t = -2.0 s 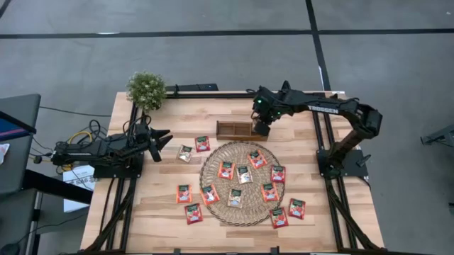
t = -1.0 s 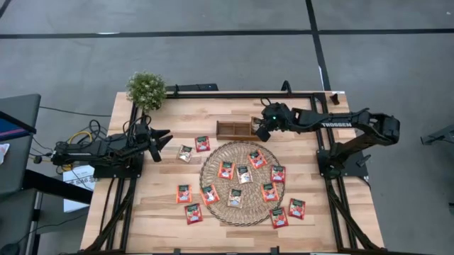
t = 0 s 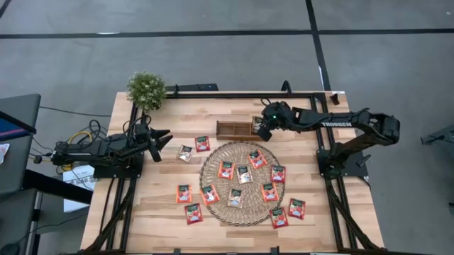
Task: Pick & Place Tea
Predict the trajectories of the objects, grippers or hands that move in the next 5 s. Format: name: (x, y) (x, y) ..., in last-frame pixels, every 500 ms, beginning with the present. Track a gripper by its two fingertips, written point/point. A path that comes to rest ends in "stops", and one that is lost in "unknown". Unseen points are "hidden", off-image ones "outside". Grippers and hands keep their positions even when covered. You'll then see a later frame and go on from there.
robot's right gripper: (263, 119)/(263, 119) (262, 118)/(262, 118) (263, 121)/(263, 121) (262, 121)/(262, 121) (262, 121)/(262, 121) (260, 122)/(264, 118) (259, 129)/(261, 124) (262, 169)/(263, 164) (246, 170)/(246, 165) (248, 170)/(247, 165) (244, 171)/(243, 166)

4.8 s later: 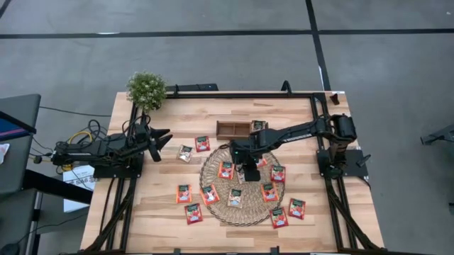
robot's right gripper: (244, 170)/(244, 165) (244, 171)/(243, 167) (244, 171)/(244, 166) (245, 169)/(245, 168) (243, 163)/(243, 163) (255, 127)/(255, 127) (261, 123)/(261, 123) stops

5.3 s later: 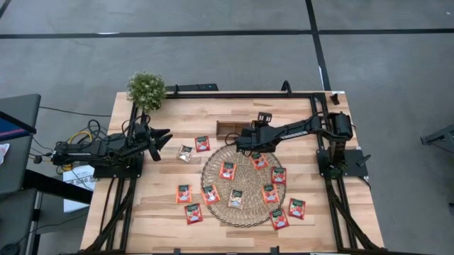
robot's right gripper: (259, 124)/(259, 124) (259, 125)/(260, 124) (258, 125)/(260, 119) (256, 148)/(256, 140) (237, 186)/(237, 178) (238, 190)/(238, 184) (234, 195)/(235, 190) (237, 198)/(237, 192) (238, 196)/(238, 194) (243, 174)/(243, 174) (256, 133)/(256, 133)

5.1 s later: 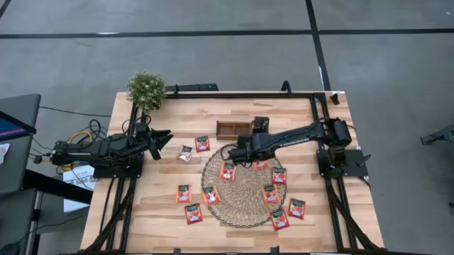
robot's right gripper: (259, 130)/(259, 130) (259, 124)/(259, 124) (258, 123)/(258, 123) (258, 126)/(258, 126) (260, 127)/(260, 127) (260, 128)/(260, 128) (260, 128)/(260, 127) (260, 129)/(261, 123) (267, 114)/(273, 106) (282, 120)/(291, 112) (282, 140)/(290, 135)

